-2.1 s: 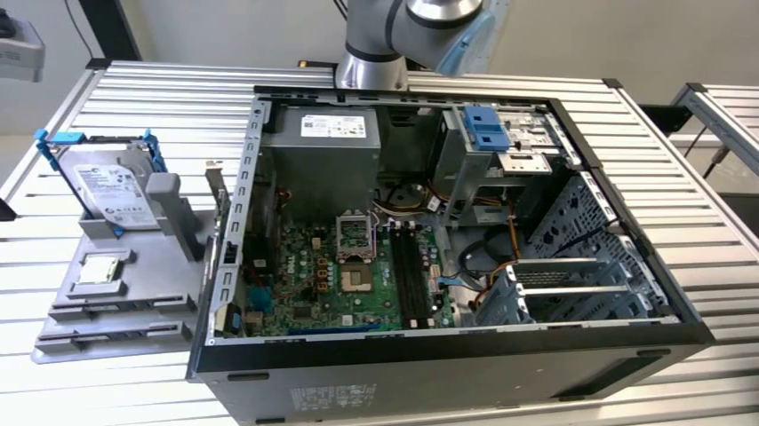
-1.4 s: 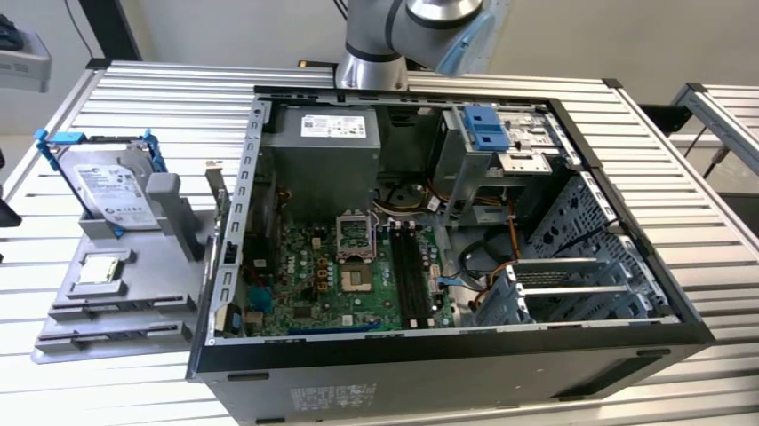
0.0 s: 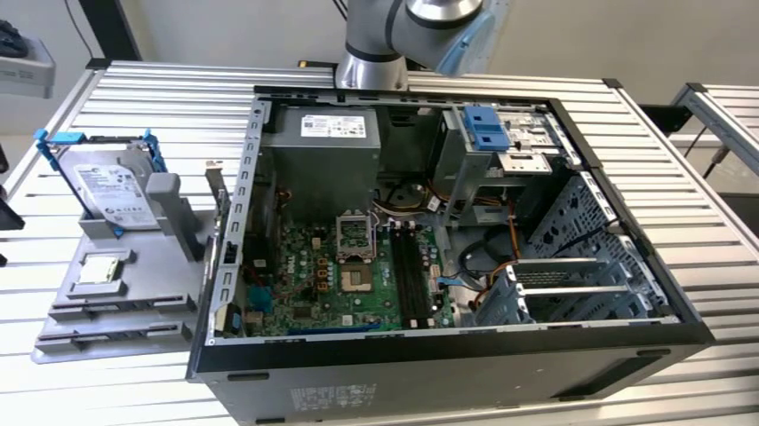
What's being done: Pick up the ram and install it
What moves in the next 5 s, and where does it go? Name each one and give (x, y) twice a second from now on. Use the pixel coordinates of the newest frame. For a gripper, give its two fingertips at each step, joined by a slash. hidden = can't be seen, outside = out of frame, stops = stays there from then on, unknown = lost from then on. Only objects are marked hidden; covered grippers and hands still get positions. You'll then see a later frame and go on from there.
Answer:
black robot gripper: (24, 226)/(6, 263) (29, 232)/(12, 269) (34, 237)/(17, 274) (39, 243)/(23, 279) (44, 249)/(29, 286) (49, 257)/(35, 293) (53, 266)/(40, 301) (57, 272)/(46, 307) (61, 276)/(50, 310) (63, 279)/(52, 313) (67, 283)/(56, 317)

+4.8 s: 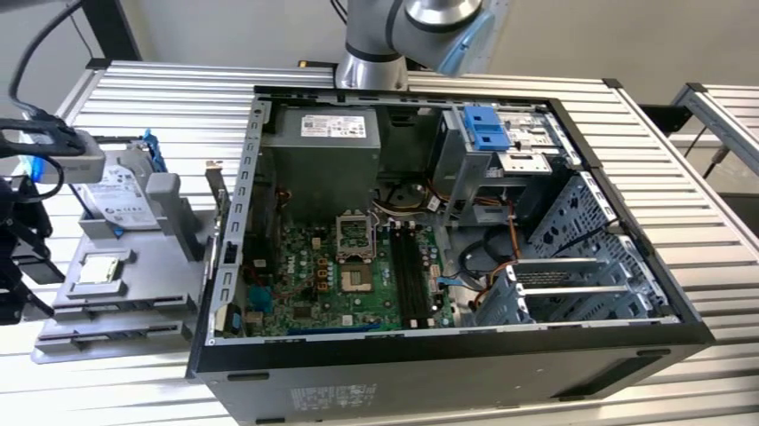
black robot gripper: (64, 280)/(53, 315) (71, 286)/(59, 321) (77, 292)/(65, 326) (82, 296)/(71, 330) (87, 301)/(77, 335) (91, 305)/(81, 340) (96, 310)/(87, 344) (102, 314)/(93, 347) (105, 314)/(96, 346) (109, 314)/(100, 346) (112, 315)/(104, 346)

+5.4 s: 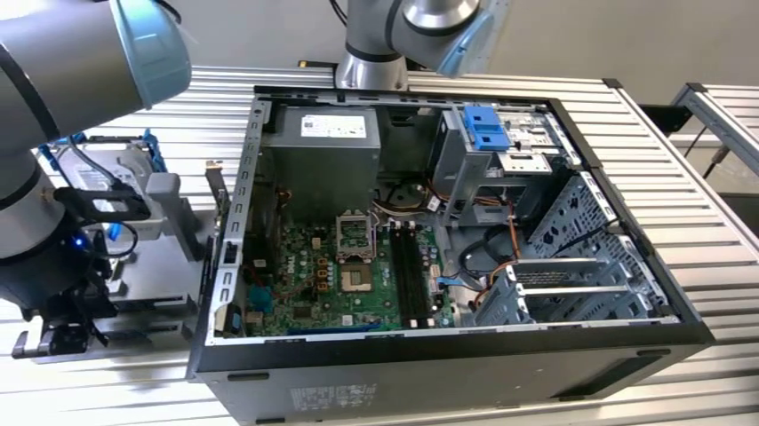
black robot gripper: (115, 315)/(107, 346) (113, 317)/(104, 348) (111, 319)/(102, 351) (110, 321)/(101, 352) (110, 322)/(101, 353) (110, 324)/(101, 353) (108, 330)/(103, 346) stops

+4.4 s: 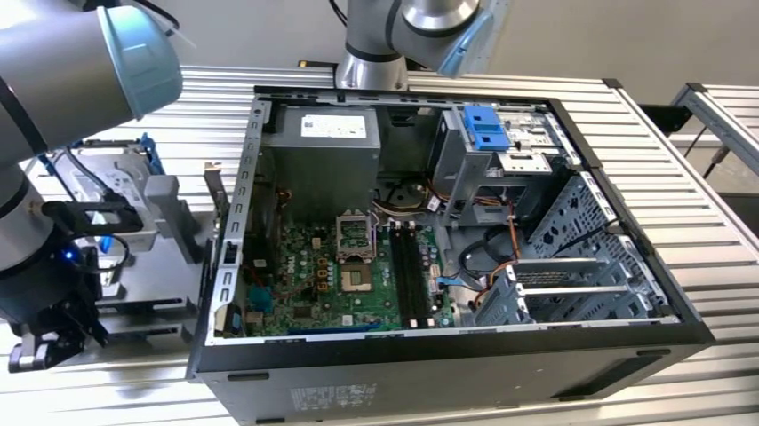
RAM stick: (108, 338) (106, 337) (102, 334) (97, 330) (93, 327) (90, 324) (87, 321) (84, 318) (77, 311) (70, 302) (58, 289)
black robot gripper: (107, 336)/(104, 342) (104, 335)/(102, 341) (101, 332)/(99, 338) (96, 328)/(94, 333) (92, 324)/(90, 331) (88, 322)/(86, 328) (85, 319)/(83, 326) (81, 316)/(79, 324) (72, 309)/(70, 316) (61, 300)/(59, 307) (46, 287)/(43, 294)

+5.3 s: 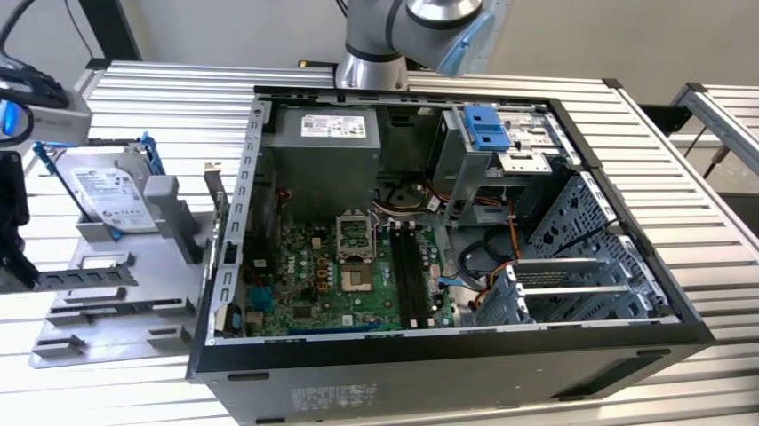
RAM stick: (50, 280) (37, 270) (26, 260) (17, 249) (9, 238) (0, 227) (0, 214) (0, 200) (0, 187) (0, 179) (0, 179)
black robot gripper: (37, 279)/(33, 286) (24, 268)/(21, 275) (17, 262)/(13, 269) outside outside outside outside outside outside outside outside

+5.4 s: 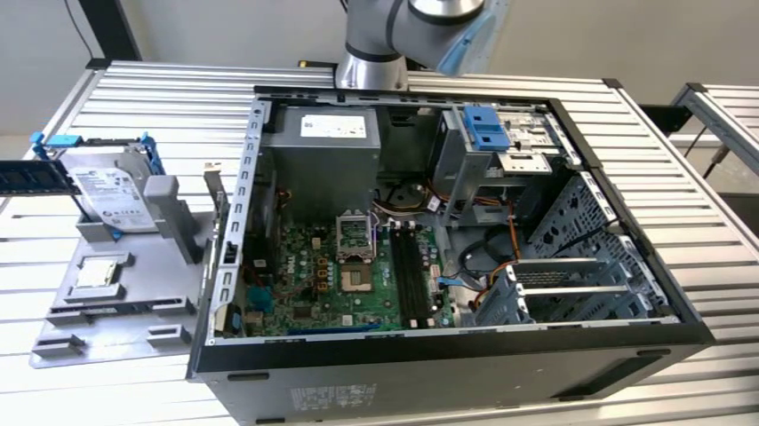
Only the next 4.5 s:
RAM stick: (0, 179) (0, 179) (4, 179) (21, 179) (48, 179) (76, 179) (100, 179) (123, 179) (140, 179) (149, 179)
black robot gripper: outside outside outside (2, 176)/(0, 183) (26, 176)/(23, 183) (55, 176)/(51, 183) (78, 176)/(75, 183) (102, 175)/(98, 182) (121, 175)/(117, 182) (132, 175)/(128, 182)

